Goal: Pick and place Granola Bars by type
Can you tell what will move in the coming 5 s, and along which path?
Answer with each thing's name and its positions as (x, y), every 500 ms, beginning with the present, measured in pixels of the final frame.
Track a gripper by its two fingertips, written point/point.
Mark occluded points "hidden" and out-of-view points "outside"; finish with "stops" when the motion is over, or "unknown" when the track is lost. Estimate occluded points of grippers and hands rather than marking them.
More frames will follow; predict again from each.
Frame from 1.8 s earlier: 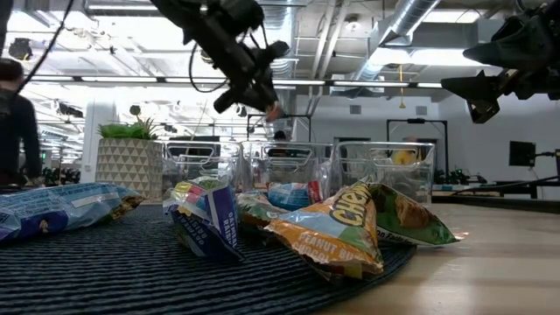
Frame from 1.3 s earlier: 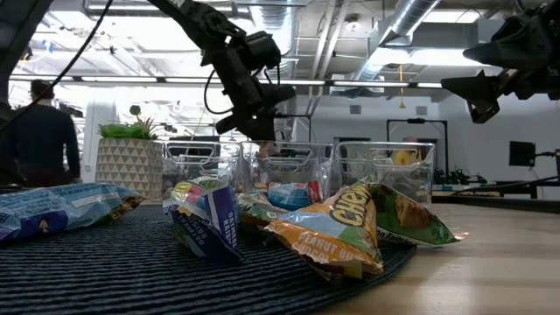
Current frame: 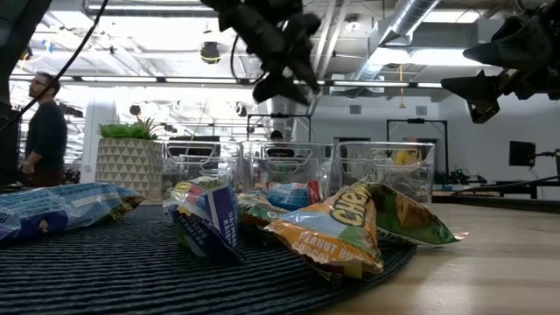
blue granola bar with red ends: (292, 195) (292, 195) (292, 195) (292, 195) (291, 195) (289, 195) (289, 194) (299, 140) (305, 88) (293, 92) (282, 125)
robot's left gripper: (311, 103)/(320, 91) (326, 71)/(323, 58) (307, 98)/(288, 104) (319, 140)/(296, 147) (299, 186)/(273, 191) (298, 197)/(276, 204) (290, 201)/(285, 202) (307, 149)/(304, 150) (317, 66)/(315, 66) (306, 79)/(307, 79) (292, 112)/(293, 112)

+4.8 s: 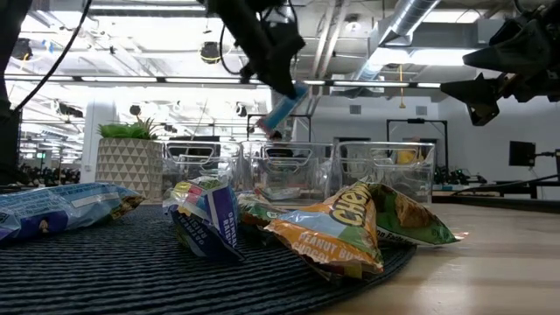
blue granola bar with red ends: (283, 110) (282, 155) (282, 177) (283, 193) stops
robot's left gripper: (293, 97)/(294, 97) (296, 148)/(298, 148) (290, 161)/(292, 160) (296, 151)/(302, 150) (320, 88)/(322, 88) (288, 69)/(277, 69) (247, 71)/(228, 71) (250, 156)/(231, 160) (258, 170)/(238, 175) (262, 183)/(230, 192) (260, 201)/(233, 211)

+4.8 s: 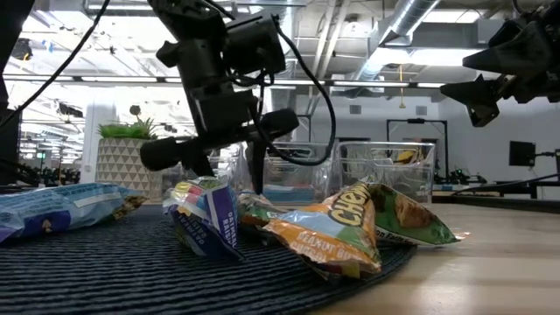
granola bar with red and tan wrapper: hidden (242, 197) (278, 161) (313, 91) (296, 96) (272, 124) (271, 153) (267, 170) (266, 174) (268, 178) (270, 182)
robot's left gripper: (259, 201)/(229, 212) (253, 204)/(238, 210) (278, 170)/(274, 172) (325, 75)/(325, 75) (302, 89)/(304, 88) (270, 119)/(273, 118) (272, 149)/(274, 149) (266, 170)/(268, 171) (261, 172)/(267, 173) (265, 157)/(276, 157) (304, 99)/(310, 96)

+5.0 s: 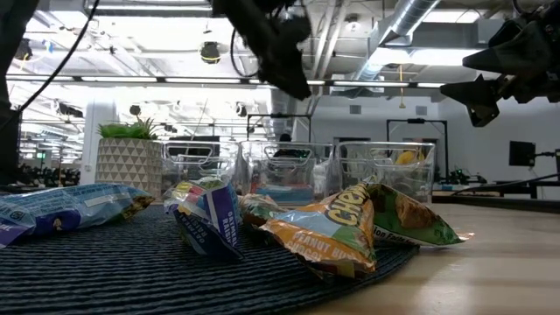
green, orange and white granola bar: (261, 213) (261, 213) (261, 213) (261, 213) (263, 212) (267, 212) (275, 186) (287, 140) (299, 95) (276, 101) (246, 113)
robot's left gripper: (304, 99)/(310, 96) (281, 73)/(259, 68) (256, 51)/(209, 54) (285, 151)/(239, 165) (288, 205)/(244, 221) (280, 210)/(245, 222) (289, 205)/(286, 206) (334, 127)/(334, 127) (304, 96)/(304, 96) (282, 101)/(282, 101) (249, 115)/(249, 115)

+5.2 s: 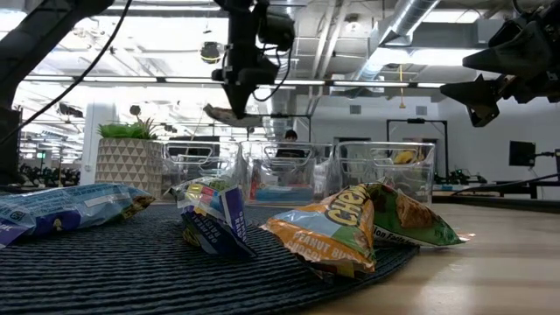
green, orange and white granola bar: (234, 117) (213, 127) (200, 148) (195, 172) hidden hidden hidden hidden hidden hidden hidden
robot's left gripper: (238, 118)/(238, 118) (216, 123)/(216, 123) (205, 150)/(205, 150) (207, 173)/(208, 173) (209, 170)/(218, 170) (220, 125)/(227, 123) (205, 108)/(206, 101) (159, 116)/(140, 109) (139, 130)/(108, 121) (91, 133)/(100, 115) (19, 149)/(47, 138)

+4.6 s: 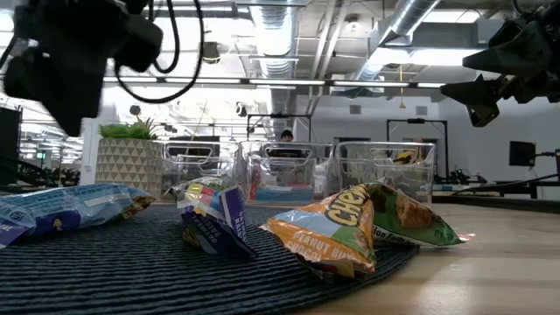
blue and white granola bar: hidden hidden hidden hidden hidden hidden (78, 163) (159, 130) (239, 97) (300, 84) (331, 99)
robot's left gripper: (76, 135)/(89, 117) (9, 159)/(38, 149) outside outside/(10, 193) outside/(3, 217) outside/(3, 216) (96, 162)/(104, 158) (249, 97)/(255, 91) (292, 79)/(295, 74) (301, 75)/(304, 71) (343, 86)/(346, 83)

